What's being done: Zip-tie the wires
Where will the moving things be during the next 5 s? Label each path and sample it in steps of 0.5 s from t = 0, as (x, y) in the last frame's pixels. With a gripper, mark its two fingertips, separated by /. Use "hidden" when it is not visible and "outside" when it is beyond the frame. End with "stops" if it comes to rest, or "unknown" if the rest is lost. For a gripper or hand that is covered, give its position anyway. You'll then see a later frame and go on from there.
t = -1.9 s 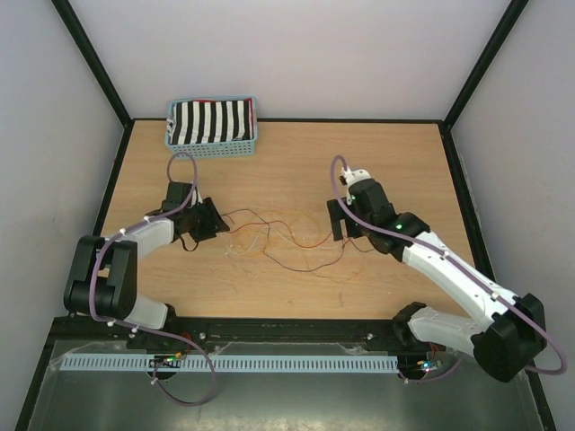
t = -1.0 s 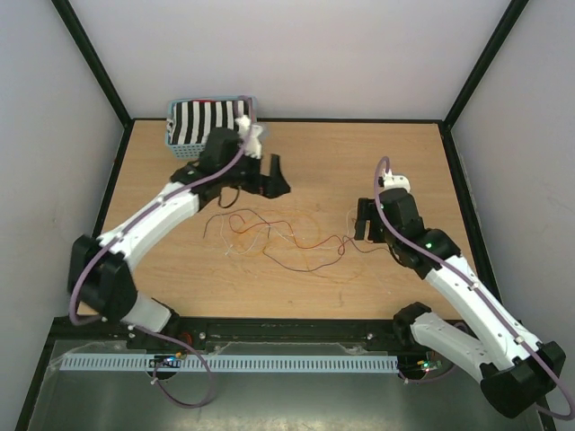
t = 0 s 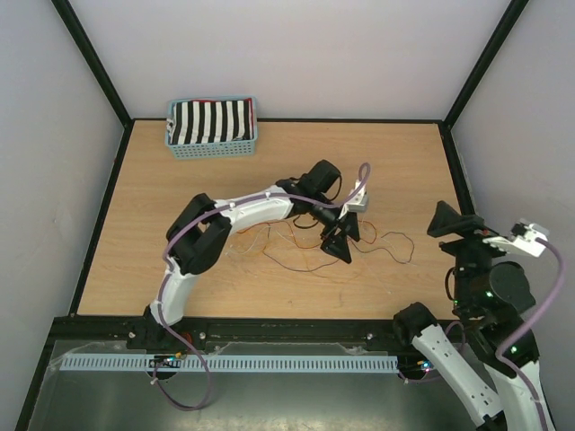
white zip tie: (361, 287) (361, 287) (361, 287) (361, 287) (361, 287) (361, 287) (361, 287) (359, 277) (366, 241) (362, 226) (320, 197)
robot's left gripper: (360, 242)/(352, 262) (383, 267)/(373, 281) (386, 273)/(380, 284) (390, 282)/(382, 294) (393, 289)/(386, 300) (395, 293)/(392, 298) (393, 295)/(393, 295) (391, 273)/(391, 274) (401, 228)/(401, 229) (400, 209)/(400, 210) (339, 157)/(339, 157)
robot's right gripper: (440, 201)/(466, 213) (456, 201)/(481, 215) (452, 201)/(477, 214) (452, 201)/(477, 215) (452, 201)/(477, 215) (452, 202)/(477, 215) (454, 203)/(479, 216) (455, 203)/(480, 217) (456, 202)/(481, 216) (441, 195)/(471, 207) (354, 201)/(382, 191)

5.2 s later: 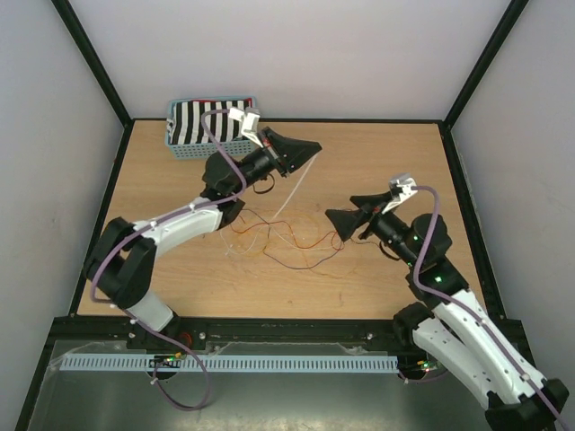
white zip tie: (296, 187) (296, 194) (296, 199) (298, 200) (298, 203) (295, 209) (292, 214) (289, 216) (291, 213) stops
robot's left gripper: (320, 145)/(320, 145) (312, 150)/(313, 151) (315, 157)/(315, 157) (311, 156)/(313, 159) (254, 135)/(263, 150) (256, 164)/(258, 184) (284, 184)/(281, 200) (290, 181)/(289, 189) (288, 176)/(287, 186) (287, 176)/(287, 186) (292, 182)/(291, 187)
robot's right gripper: (327, 210)/(349, 197) (307, 205)/(320, 189) (299, 193)/(303, 186) (300, 189)/(300, 189) (300, 194)/(300, 194) (297, 207)/(297, 207) (289, 208)/(289, 208) (288, 208)/(288, 208) (292, 201)/(292, 201) (290, 201)/(290, 201) (287, 201)/(287, 201)

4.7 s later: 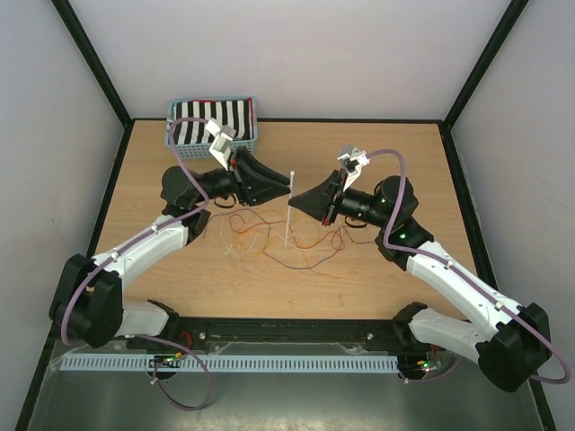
white zip tie: (289, 209) (288, 211) (276, 190) (264, 174) (266, 169) (271, 189) (269, 208) (269, 215) (269, 222) stops
robot's left gripper: (290, 180)/(290, 187) (293, 184)/(293, 185) (282, 168)/(282, 168) (263, 149)/(263, 150) (268, 135)/(268, 135) (270, 162)/(270, 162) (269, 184)/(269, 184) (270, 196)/(270, 196) (270, 204)/(270, 204) stops
robot's right gripper: (289, 200)/(289, 200) (287, 201)/(287, 201) (291, 204)/(298, 193) (304, 228)/(321, 202) (305, 233)/(322, 206) (303, 233)/(319, 208) (296, 251)/(307, 229) (296, 274)/(300, 253) (289, 285)/(290, 263) (275, 279)/(270, 258) (274, 264)/(269, 244)

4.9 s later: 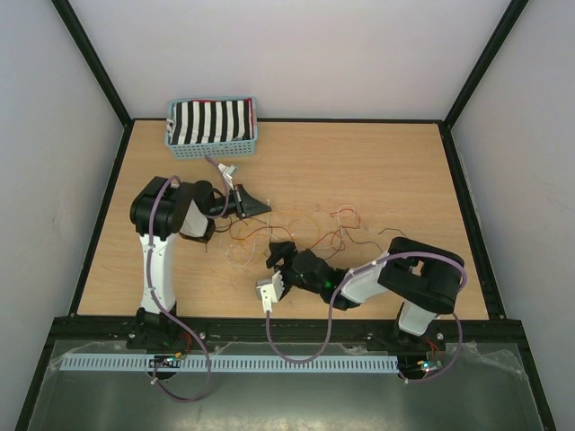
robot's right gripper: (273, 266)/(269, 245) (273, 261)/(268, 241) (274, 259)/(269, 238) (273, 258)/(269, 237) (272, 258)/(267, 237) (270, 257)/(263, 237) (270, 256)/(262, 237) (266, 262)/(259, 245) (265, 267)/(258, 253) (266, 269)/(263, 262) (264, 268)/(264, 268)

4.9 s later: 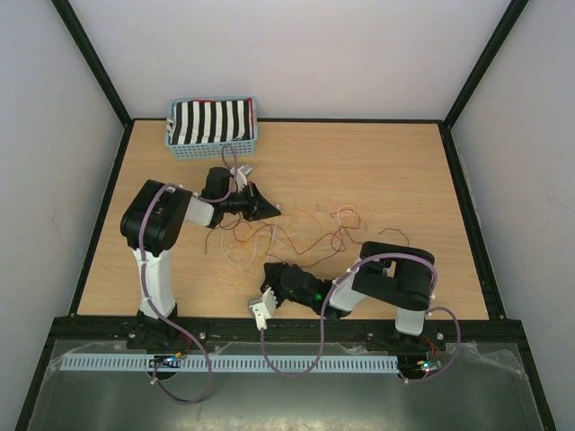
white zip tie: (273, 231) (274, 232) (275, 233) (275, 233) (273, 234) (273, 235) (274, 236) (276, 237) (280, 240) (283, 244) (284, 245)
robot's left gripper: (280, 214)/(280, 213) (280, 215)/(280, 215) (280, 216)/(280, 216) (281, 216)/(281, 215) (280, 219)/(281, 219) (282, 223)/(282, 223) (283, 224)/(283, 225) (281, 225)/(282, 225) (284, 229)/(284, 230) stops
robot's right gripper: (264, 268)/(264, 267) (264, 270)/(264, 270) (267, 270)/(267, 270) (267, 266)/(267, 266) (272, 255)/(272, 255) (277, 249)/(277, 249) (278, 249)/(278, 249) (283, 248)/(283, 248) (284, 251)/(284, 251) (287, 254)/(287, 254) (287, 256)/(287, 256)

